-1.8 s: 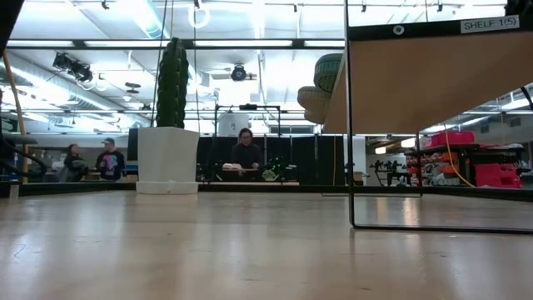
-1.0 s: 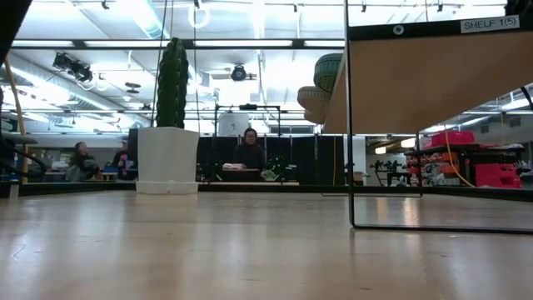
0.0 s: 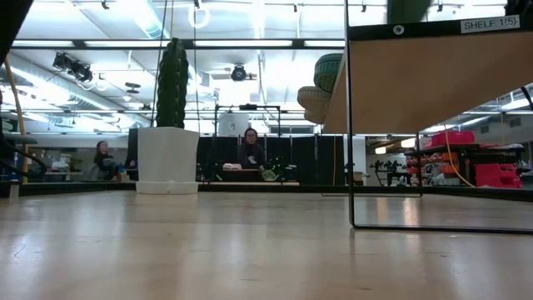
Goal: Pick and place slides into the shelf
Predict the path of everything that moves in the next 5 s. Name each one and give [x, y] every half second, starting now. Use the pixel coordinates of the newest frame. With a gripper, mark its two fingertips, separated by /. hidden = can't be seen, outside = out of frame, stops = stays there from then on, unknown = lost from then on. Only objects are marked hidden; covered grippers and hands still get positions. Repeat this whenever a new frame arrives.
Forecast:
dark green slide sandal: [408, 4] [398, 6] [391, 8] [389, 8] [366, 9] [371, 12] [384, 16] [389, 17] [398, 19] [410, 20] [409, 22]
robot's left gripper: outside outside outside outside outside outside [345, 1]/outside [351, 9]/[353, 7] [366, 29]/[368, 27] [392, 37]/[394, 35] [415, 45]/[418, 43]

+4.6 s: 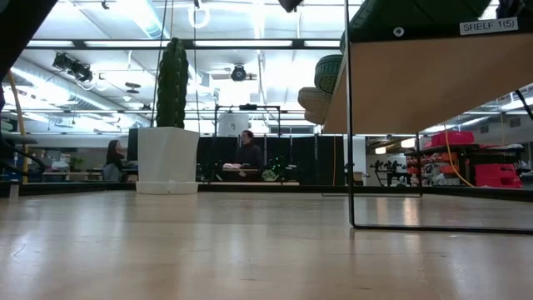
dark green slide sandal: [412, 20] [408, 23] [405, 26] [393, 27] [380, 29] [373, 29] [366, 30] [370, 30] [391, 30] [415, 30] [428, 29]
wooden shelf with black wire frame: [437, 105] [439, 107] [441, 109] [440, 111] [438, 113] [436, 114] stops
robot's left gripper: [396, 38]/[398, 37] [416, 45]/[418, 43] [409, 31]/[411, 29] [364, 25]/[365, 23] [341, 23]/[343, 22] [333, 5]/[335, 3] [326, 14]/[328, 13] [335, 30]/[337, 29] [366, 29]/[372, 24] [370, 28]/[396, 3] [381, 17]/outside

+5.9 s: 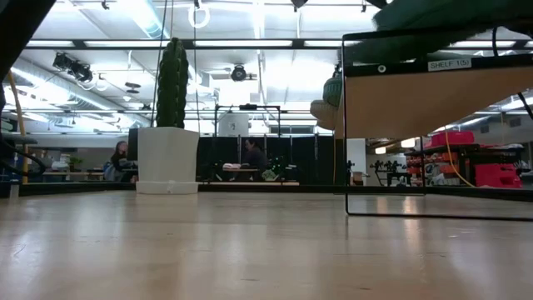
robot's left gripper: [384, 4]/outside [367, 4]/outside [314, 9]/outside [304, 27]/[330, 7] [294, 33]/[315, 14] outside outside outside outside outside outside

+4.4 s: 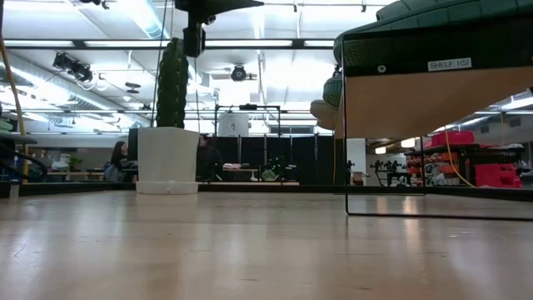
dark green slide sandal: [446, 38] [446, 38] [446, 38] [446, 38] [446, 38] [446, 38] [445, 38] [443, 38] [442, 38] [441, 38] [435, 40]

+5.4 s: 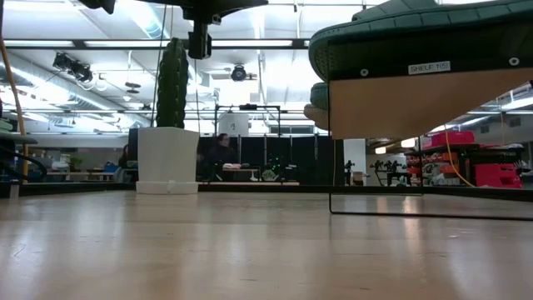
dark green slide sandal: [428, 42] [423, 43] [418, 44] [416, 45] [416, 45] [416, 45] [417, 45] [417, 46] [423, 46] [433, 47] [433, 47]
wooden shelf with black wire frame: [425, 118] [425, 118] [425, 118] [425, 118] [425, 118] [425, 118] [425, 118] [425, 118] [429, 118] [438, 118] [438, 118]
dark green slide sandal: [389, 92] [389, 92] [389, 92] [389, 92] [389, 92] [389, 92] [389, 92] [389, 92] [392, 92] [400, 92] [400, 92]
robot's left gripper: outside outside outside outside outside outside [333, 19]/[343, 1] [337, 19]/[345, 6] [340, 32]/[348, 19] [356, 37]/[363, 25] [356, 32]/[363, 21]

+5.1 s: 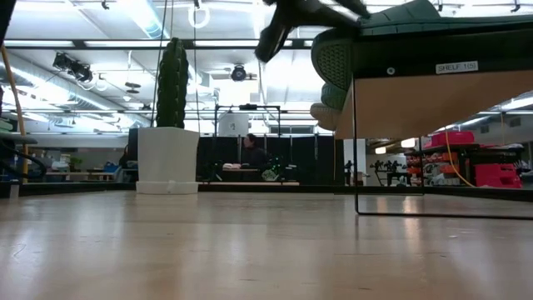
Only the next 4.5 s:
dark green slide sandal: [433, 47] [433, 47] [433, 47] [432, 53] [427, 59] stops
robot's left gripper: [357, 29]/[364, 18] [361, 9]/[367, 0] [354, 23]/[359, 15] [353, 25]/[359, 17] [348, 34]/[354, 25] [363, 2]/outside outside outside outside outside
robot's right gripper: outside outside [414, 27]/[414, 28] [415, 21]/[415, 22] [415, 25]/[415, 26] outside outside outside outside outside

